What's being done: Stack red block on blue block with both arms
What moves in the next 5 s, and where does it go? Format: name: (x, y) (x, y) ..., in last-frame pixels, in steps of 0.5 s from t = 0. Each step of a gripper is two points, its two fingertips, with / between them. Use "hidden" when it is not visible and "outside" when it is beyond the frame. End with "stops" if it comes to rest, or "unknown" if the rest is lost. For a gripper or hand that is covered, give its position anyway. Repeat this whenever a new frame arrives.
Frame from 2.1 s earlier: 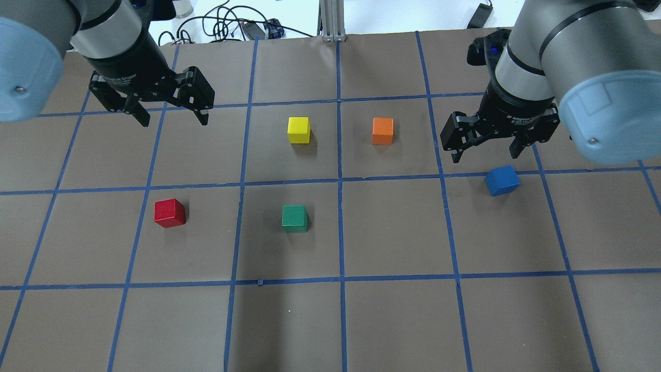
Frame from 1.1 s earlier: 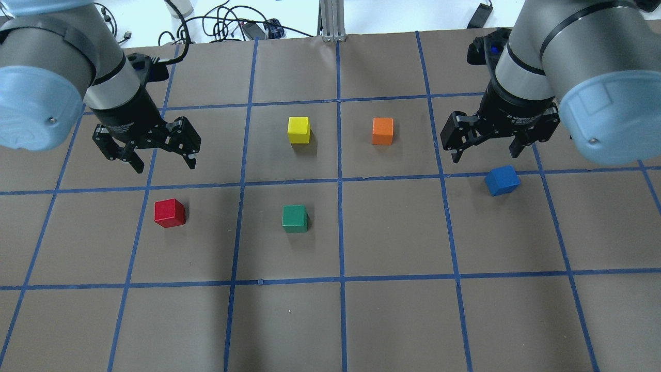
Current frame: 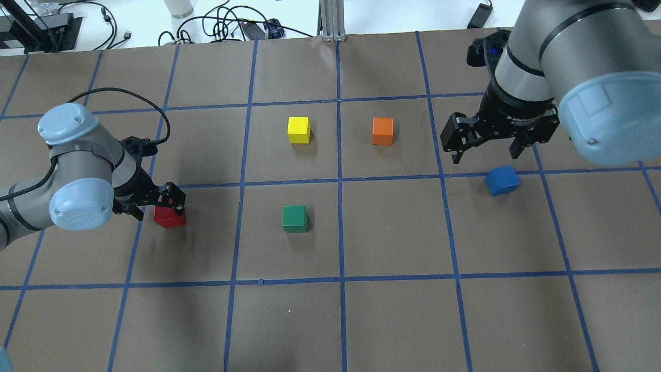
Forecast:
red block: (169, 213) (167, 213) (204, 192) (247, 169) (293, 169) (337, 170) stops
robot's left gripper: (144, 218)/(180, 213) (153, 214)/(178, 211) (174, 191)/(195, 189) (235, 171)/(256, 167) (296, 164)/(318, 160) (325, 170)/(346, 167) (313, 162)/(349, 158) (256, 118)/(297, 115) (169, 108)/(218, 108) (138, 117)/(192, 116) (144, 127)/(198, 126)
robot's right gripper: (456, 159)/(509, 155) (456, 158)/(509, 154) (456, 158)/(509, 154) (456, 158)/(509, 154) (456, 159)/(509, 154) (456, 159)/(509, 155) (457, 158)/(510, 153) (454, 157)/(506, 152) (447, 155)/(496, 151) (423, 138)/(468, 133) (362, 135)/(403, 131)

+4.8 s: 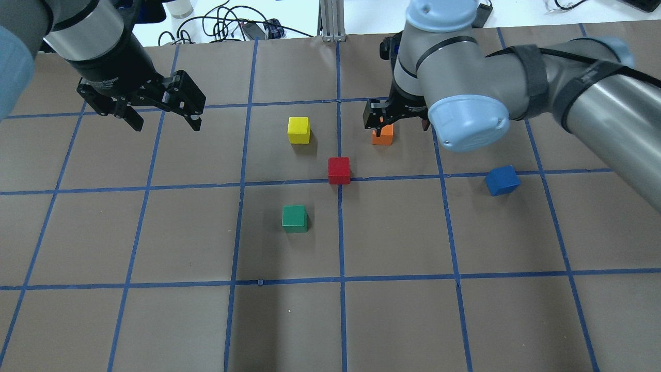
red block: (339, 170) (339, 170) (339, 170) (339, 170) (337, 171) (341, 155) (396, 135) (450, 129) (479, 148) (508, 167) (512, 172)
robot's right gripper: (381, 132)/(424, 128) (339, 146)/(379, 142) (325, 163)/(362, 161) (320, 173)/(356, 171) (323, 175)/(350, 174) (327, 162)/(348, 162) (373, 132)/(396, 133) (458, 136)/(483, 135) (488, 159)/(513, 157) (495, 173)/(518, 168) (501, 178)/(523, 173)

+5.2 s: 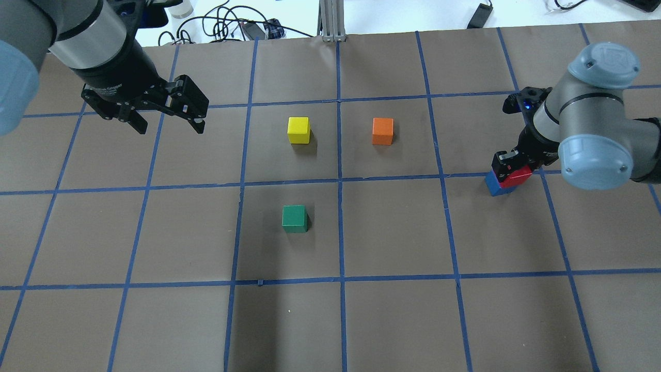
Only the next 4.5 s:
robot's right gripper: (500, 178)/(522, 174) (499, 177)/(521, 173) (499, 177)/(521, 173) (500, 178)/(522, 174) (496, 176)/(533, 169) (515, 156)/(560, 150) (485, 140)/(536, 135) (448, 145)/(499, 140) (452, 148)/(505, 142) (456, 146)/(510, 142)

